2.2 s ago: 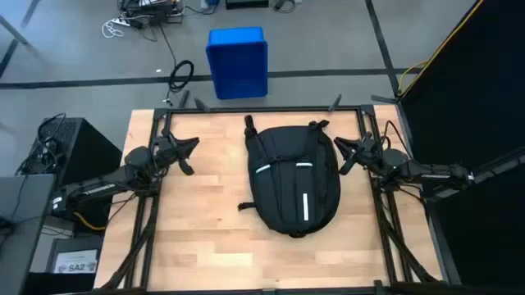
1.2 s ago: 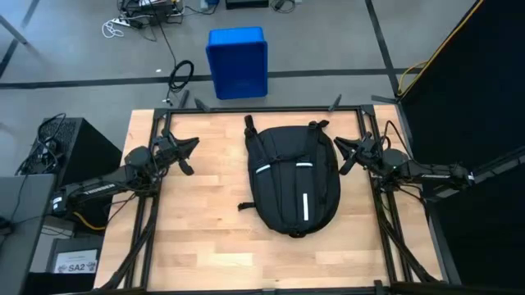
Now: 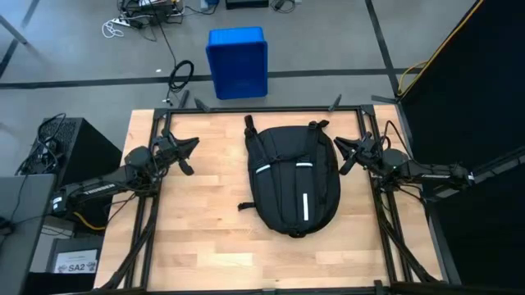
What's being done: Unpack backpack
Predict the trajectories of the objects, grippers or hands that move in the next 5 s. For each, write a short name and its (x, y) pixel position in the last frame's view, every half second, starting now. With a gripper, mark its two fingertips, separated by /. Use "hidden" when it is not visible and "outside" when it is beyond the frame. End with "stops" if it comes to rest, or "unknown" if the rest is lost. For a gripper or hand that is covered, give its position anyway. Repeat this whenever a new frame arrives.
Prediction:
robot's right gripper: (334, 140)/(335, 138) (334, 139)/(335, 139) (334, 140)/(335, 138) (334, 140)/(335, 138) (334, 140)/(335, 138) (334, 140)/(335, 138) (334, 140)/(335, 138) (334, 140)/(335, 138) (333, 141)/(334, 140) (334, 163)/(333, 162) (323, 175)/(323, 173)

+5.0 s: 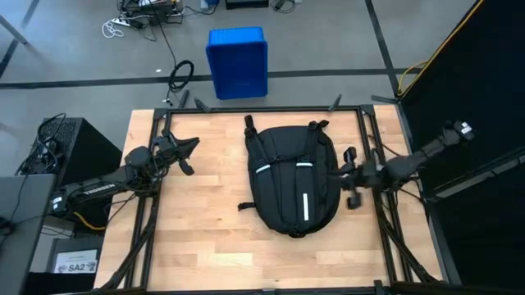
robot's right gripper: (323, 175)/(323, 173) (293, 190)/(294, 189) (291, 207)/(291, 207) (299, 219)/(299, 219) (307, 228)/(308, 220) (309, 229)/(309, 228) (304, 226)/(304, 226) (307, 209)/(307, 209) (309, 215)/(309, 213) (317, 217)/(317, 214) (318, 229)/(316, 218)

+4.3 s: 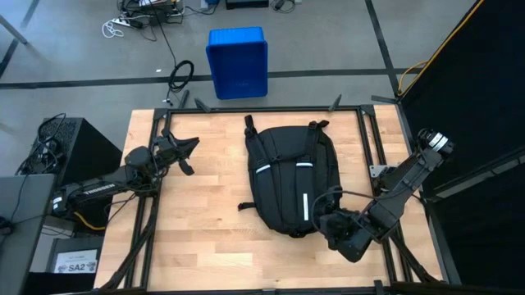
black backpack: (293, 179) (293, 179) (293, 179) (291, 172) (290, 170) (285, 172) (281, 175) (276, 179) (272, 172) (270, 167) (271, 161)
robot's left gripper: (200, 139)/(200, 139) (200, 139)/(200, 139) (200, 139)/(200, 139) (200, 139)/(200, 139) (200, 139)/(200, 139) (200, 139)/(200, 139) (202, 142)/(202, 142) (200, 147)/(200, 147) (207, 143)/(207, 143) (240, 156)/(240, 156) (256, 177)/(255, 179)
robot's right gripper: (313, 212)/(313, 210) (320, 226)/(319, 218) (315, 223)/(313, 208) (312, 211)/(312, 198) (308, 204)/(308, 204) (300, 203)/(300, 203) (295, 197)/(295, 197) (292, 194)/(292, 194) (286, 181)/(286, 181) (284, 167)/(284, 167) (282, 165)/(282, 165)

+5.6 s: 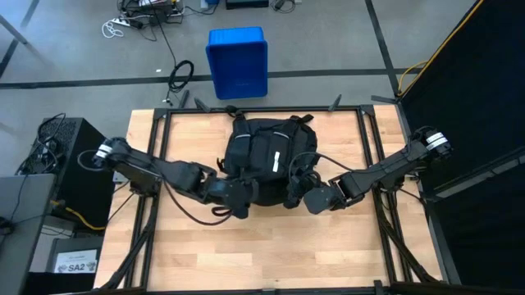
black backpack: (271, 161) (271, 158) (269, 162) (264, 172) (258, 187) (258, 185) (258, 183) (257, 181) (255, 177) (254, 172) (256, 164)
robot's left gripper: (261, 168)/(260, 187) (270, 163)/(270, 178) (268, 170)/(268, 171) (264, 182)/(264, 182) (254, 202)/(254, 202) (259, 171)/(259, 171) (268, 126)/(268, 126) (265, 130)/(265, 130) (260, 137)/(260, 137) (249, 131)/(250, 133) (245, 104)/(251, 114)
robot's right gripper: (281, 166)/(281, 166) (280, 168)/(280, 168) (283, 175)/(285, 171) (304, 176)/(308, 171) (306, 153)/(306, 153) (292, 190)/(292, 190) (286, 207)/(286, 207) (295, 221)/(295, 221) (297, 211)/(297, 211) (301, 182)/(301, 182) (300, 177)/(300, 177)

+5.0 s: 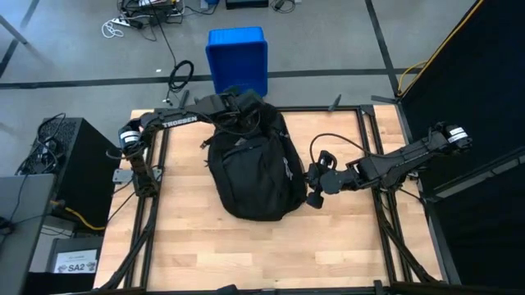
black backpack: (256, 163) (259, 165) (260, 165) (259, 162) (259, 165) (262, 184) (266, 185) (266, 187) (255, 196) stops
robot's left gripper: (246, 103)/(252, 114) (243, 105)/(250, 118) (242, 124)/(245, 138) (248, 127)/(251, 140) (229, 147)/(232, 157) (240, 177)/(241, 185) (271, 141)/(272, 150) (257, 145)/(258, 153) (247, 176)/(247, 182) (245, 168)/(245, 175) (261, 157)/(261, 164)
robot's right gripper: (300, 178)/(300, 177) (290, 182)/(291, 178) (276, 219)/(275, 213) (275, 215)/(274, 205) (285, 191)/(285, 190) (282, 211)/(282, 211) (279, 237)/(279, 237) (293, 234)/(293, 234) (300, 186)/(300, 186) (306, 171)/(306, 171) (303, 216)/(303, 216)

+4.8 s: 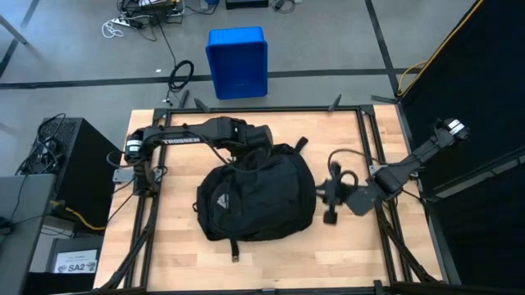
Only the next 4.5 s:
black backpack: (256, 195) (256, 195) (267, 200) (274, 209) (276, 211) (276, 211) (276, 211) (276, 211) (281, 193) (283, 189)
robot's left gripper: (255, 157)/(255, 164) (267, 152)/(267, 159) (244, 172)/(245, 178) (251, 181)/(250, 188) (254, 182)/(253, 190) (239, 199)/(239, 207) (232, 213)/(232, 213) (242, 222)/(242, 222) (244, 212)/(244, 212) (243, 202)/(243, 202)
robot's right gripper: (306, 191)/(306, 191) (294, 228)/(294, 228) (309, 189)/(309, 189) (317, 171)/(317, 171) (312, 205)/(312, 205) (282, 225)/(282, 225) (271, 205)/(271, 205) (273, 205)/(273, 204) (287, 176)/(287, 176) (290, 179)/(290, 179)

